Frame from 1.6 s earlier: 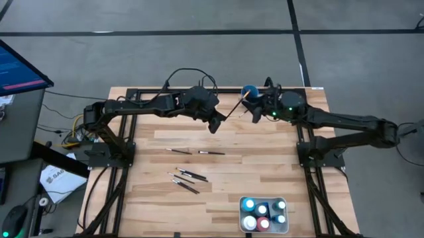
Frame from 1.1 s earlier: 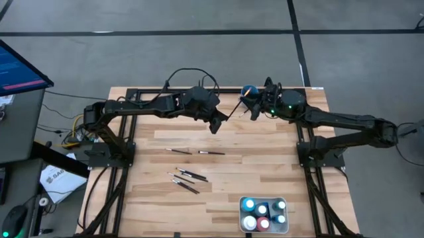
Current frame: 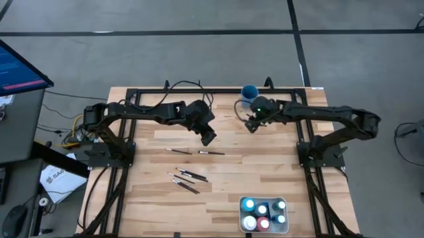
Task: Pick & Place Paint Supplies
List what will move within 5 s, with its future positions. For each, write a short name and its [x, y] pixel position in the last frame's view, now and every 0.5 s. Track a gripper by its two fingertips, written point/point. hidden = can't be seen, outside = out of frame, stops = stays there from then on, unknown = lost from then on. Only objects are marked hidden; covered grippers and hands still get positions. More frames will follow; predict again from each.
long paintbrush with orange bristles: [252, 124] [251, 124] [251, 125] [251, 125] [248, 127] [245, 130] stops
thin black paintbrush: [250, 110] hidden hidden hidden hidden [242, 110] [231, 108] [226, 112] [222, 115] stops
robot's left gripper: [214, 132]/[216, 135] [213, 132]/[216, 136] [213, 132]/[216, 136] [213, 132]/[216, 136] [214, 133]/[216, 137] [222, 121]/[224, 125] [212, 107]/[213, 112] [216, 107]/[218, 111] stops
robot's right gripper: [249, 118]/[255, 112] [252, 123]/[256, 117] [257, 122]/[261, 116] [261, 123]/[261, 122] [256, 125]/[256, 125] [245, 119]/[245, 119] [236, 114]/[236, 114] [228, 121]/[228, 121] [225, 123]/[225, 123] stops

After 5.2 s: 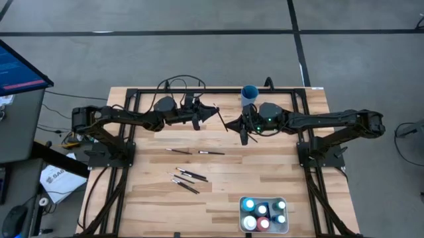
thin black paintbrush: [221, 118] [229, 108] [237, 98] [245, 89] [245, 91] [246, 93] hidden hidden hidden hidden hidden
robot's left gripper: [219, 109]/[219, 109] [223, 97]/[223, 97] [244, 82]/[244, 82] [245, 81]/[245, 81] [245, 84]/[245, 84] [244, 86]/[246, 88] [238, 86]/[242, 93] [190, 84]/[193, 92] [171, 89]/[173, 95] stops
robot's right gripper: [225, 126]/[225, 126] [234, 117]/[235, 115] [258, 105]/[259, 103] [260, 106]/[261, 104] [259, 106]/[261, 104] [258, 108]/[260, 106] [253, 121]/[255, 119] [235, 123]/[240, 117] [232, 129]/[236, 124] [236, 131]/[238, 128] [236, 131]/[236, 130]

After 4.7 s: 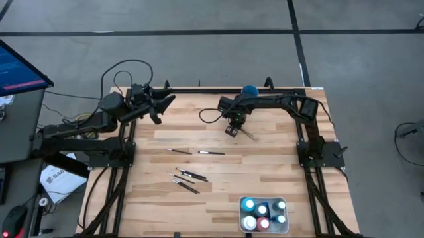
long paintbrush with orange bristles: [242, 130] [235, 138] [227, 146] [224, 152] [224, 152] [224, 152] [224, 152] [224, 152] [224, 152] [225, 149] [226, 146]
robot's left gripper: [174, 90]/[176, 96] [168, 88]/[170, 94] [172, 94]/[174, 99] [204, 133]/[206, 140] [210, 144]/[211, 150] [212, 142]/[213, 149] [213, 145]/[214, 152] [213, 143]/[214, 150] [206, 143]/[209, 152] [206, 147]/[208, 155] [206, 150]/[208, 158]
robot's right gripper: [236, 131]/[237, 130] [229, 125]/[229, 125] [228, 112]/[228, 112] [232, 120]/[232, 119] [234, 125]/[235, 122] [234, 130]/[235, 127] [235, 126]/[235, 123] [263, 128]/[261, 124] [259, 134]/[255, 126] [252, 141]/[247, 130] [232, 134]/[235, 126]

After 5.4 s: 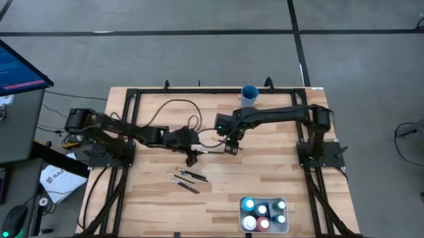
robot's left gripper: [201, 144]/[204, 152] [197, 136]/[200, 144] stops
robot's right gripper: [230, 145]/[231, 138] [236, 150]/[237, 144] [234, 146]/[235, 143] [234, 146]/[235, 142] [236, 151]/[238, 144] [236, 151]/[238, 144] [233, 154]/[235, 148] [233, 157]/[236, 151] [237, 159]/[239, 154] [237, 156]/[238, 153] [237, 153]/[237, 152]

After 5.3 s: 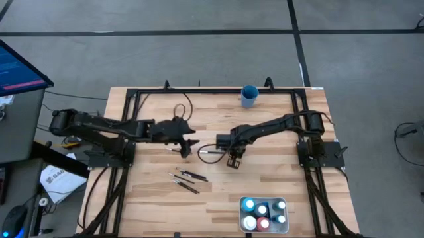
long paintbrush with orange bristles: [227, 149] [226, 134] [221, 117] [219, 98] [209, 111] [202, 124] [197, 135] [193, 144] stops
robot's left gripper: [196, 131]/[199, 140] [186, 113]/[190, 121] [188, 99]/[191, 107] [193, 87]/[195, 94] [204, 82]/[205, 89] [205, 86]/[204, 92] [185, 93]/[182, 100] [170, 92]/[165, 103] [168, 99]/[160, 110] [161, 106]/[152, 117] [161, 112]/[150, 122]
robot's right gripper: [237, 151]/[237, 151] [237, 143]/[237, 143] [229, 124]/[229, 124] [227, 108]/[227, 108] [226, 108]/[226, 108] [230, 115]/[230, 115] [212, 130]/[210, 125] [225, 116]/[217, 111] [221, 130]/[212, 124] [209, 145]/[210, 137] [205, 157]/[206, 151]

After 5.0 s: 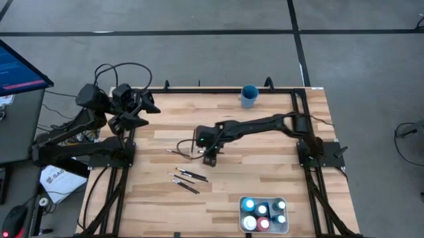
black paintbrush with wide silver ferrule: [211, 153] [211, 153] [213, 153] [209, 141] [206, 111] [210, 93] hidden hidden hidden hidden hidden
robot's left gripper: [161, 112]/[150, 122] [156, 115]/[143, 125] [155, 115]/[143, 125] [155, 115]/[143, 125] [153, 115]/[140, 126] [154, 112]/[142, 123] [164, 106]/[155, 116] [167, 104]/[158, 114] [167, 104]/[158, 114] [174, 110]/[166, 118] [160, 132]/[161, 141]
robot's right gripper: [205, 157]/[206, 151] [202, 156]/[203, 150] [206, 155]/[206, 154] [201, 137]/[201, 137] [195, 104]/[195, 104] [225, 87]/[225, 87] [252, 78]/[252, 78] [254, 76]/[254, 76] [251, 78]/[252, 77] [237, 96]/[239, 90] [212, 125]/[214, 120]

